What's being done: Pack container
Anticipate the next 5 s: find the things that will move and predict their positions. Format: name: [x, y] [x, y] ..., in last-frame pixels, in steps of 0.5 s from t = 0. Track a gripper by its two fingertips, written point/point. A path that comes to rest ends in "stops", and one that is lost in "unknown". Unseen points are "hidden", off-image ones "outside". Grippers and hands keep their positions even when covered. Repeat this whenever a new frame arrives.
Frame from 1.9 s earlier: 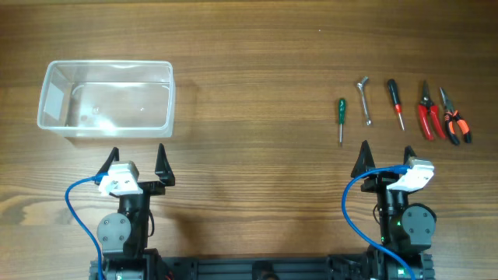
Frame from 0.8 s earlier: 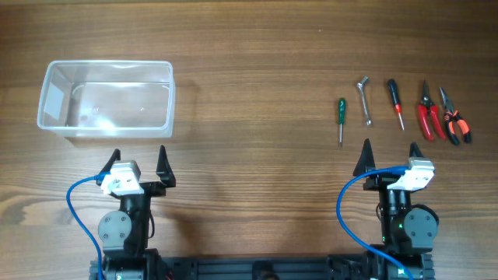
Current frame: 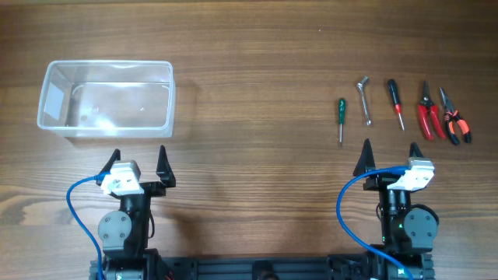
clear plastic container: [107, 99] [107, 99] [107, 99] [107, 99] [107, 99] [107, 99] [107, 99] [108, 99] [111, 100] [114, 101] [160, 89]
robot's left gripper: [119, 150]/[161, 147] [119, 150]/[161, 147] [125, 151]/[164, 147] [111, 126]/[151, 114] [107, 82]/[149, 67] [133, 101]/[169, 90] [144, 84]/[181, 83] [153, 91]/[182, 90] [169, 95]/[169, 95] [181, 93]/[181, 93] [225, 84]/[225, 84]
robot's right gripper: [367, 140]/[410, 143] [367, 140]/[408, 143] [358, 143]/[393, 145] [350, 131]/[386, 134] [351, 97]/[388, 102] [379, 92]/[415, 110] [377, 96]/[413, 114] [378, 97]/[414, 115] [384, 97]/[422, 116] stops

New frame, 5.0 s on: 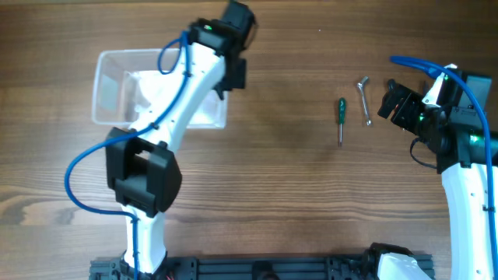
clear plastic container: [160, 89] [203, 94] [212, 79] [223, 80] [233, 98] [244, 100] stops
robot's left gripper: [225, 84]/[225, 84] [271, 91]/[271, 92] [277, 75]/[277, 75] [289, 82]/[290, 82] [298, 93]/[299, 92] [301, 98]/[316, 96] [296, 93]/[315, 92] [202, 36]/[230, 31] [51, 65]/[90, 37] [24, 76]/[60, 44] [25, 76]/[61, 44]
robot's right gripper: [386, 97]/[423, 116] [385, 97]/[423, 116] [385, 100]/[422, 119] [384, 103]/[422, 122] [384, 103]/[422, 122] [384, 103]/[422, 122] [384, 103]/[422, 122] [388, 104]/[416, 119] [372, 119]/[398, 131] [357, 105]/[383, 115] [403, 88]/[431, 100]

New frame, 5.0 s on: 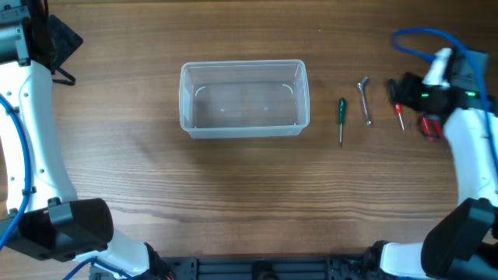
robot's right gripper: [403, 88]/[431, 100] [464, 70]/outside [432, 124]/[470, 137] outside [457, 101]/[496, 115] [454, 114]/[490, 117] [452, 116]/[485, 115] [441, 125]/[467, 127] [438, 123]/[463, 125] [442, 121]/[457, 122] [445, 118]/[458, 119]

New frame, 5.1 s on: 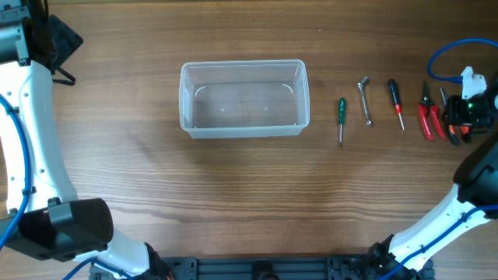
orange and black needle-nose pliers: [455, 117] [454, 117] [453, 116] [452, 112] [429, 60] [325, 49] [263, 79] [262, 82] [264, 92] stops
robot's right gripper: [444, 118]/[457, 120] [442, 123]/[451, 124] [446, 125]/[449, 125] [442, 125]/[445, 125] [460, 48]/[463, 48] [293, 60]/[296, 57] [267, 94]/[268, 91] [270, 86]/[271, 83] [268, 89]/[276, 79] [384, 17]/[427, 8] [419, 89]/[451, 95]

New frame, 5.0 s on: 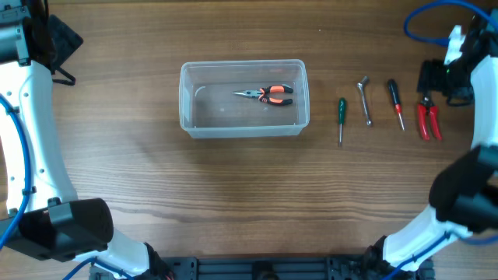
red-handled snips: [428, 113] [428, 113] [428, 113] [427, 113] [426, 113] [426, 109] [427, 92] [351, 66] [266, 77] [243, 88] [238, 88]
robot's right gripper: [419, 89]/[451, 95] [412, 111]/[433, 116] [407, 119]/[425, 123] [409, 125]/[421, 127] [417, 127]/[419, 127] [417, 127]/[419, 127] [408, 118]/[410, 119] [365, 66]/[368, 64] [259, 101]/[260, 98] [265, 102]/[265, 100] [254, 95]/[254, 93]

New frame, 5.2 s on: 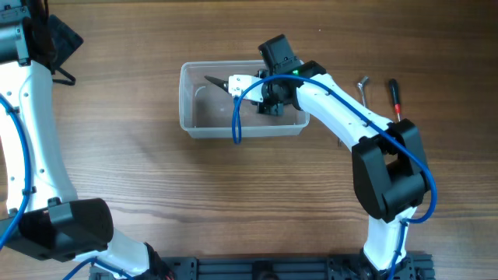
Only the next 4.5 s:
red-handled snips: [235, 89] [255, 105] [260, 111] stops
robot's right gripper: [255, 102]/[255, 99] [277, 114]/[277, 108] [276, 115]/[282, 89] [287, 25]/outside [312, 21]/[356, 4] [313, 21]/[355, 5] [315, 25]/[358, 9] [363, 58]/[398, 54] [393, 78]/[428, 76] [399, 80]/[430, 79]

